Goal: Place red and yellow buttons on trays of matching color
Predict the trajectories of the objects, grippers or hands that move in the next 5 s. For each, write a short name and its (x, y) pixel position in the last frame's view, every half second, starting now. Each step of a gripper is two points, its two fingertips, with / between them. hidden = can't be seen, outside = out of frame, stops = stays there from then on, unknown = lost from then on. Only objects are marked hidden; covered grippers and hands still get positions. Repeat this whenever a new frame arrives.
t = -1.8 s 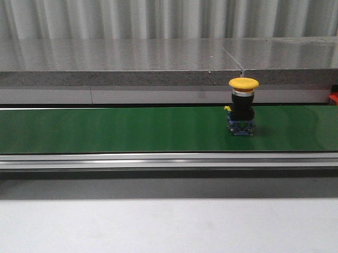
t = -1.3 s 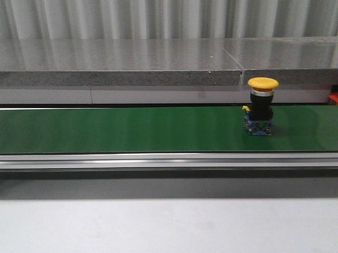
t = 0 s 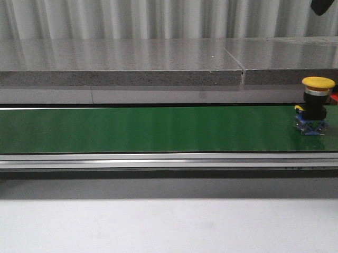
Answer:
yellow mushroom push button: (315, 106) (329, 109) (336, 94) (336, 70) hidden hidden hidden hidden hidden hidden hidden
robot's right gripper: (326, 4)/outside (326, 75)/outside (333, 82)/outside outside outside stops

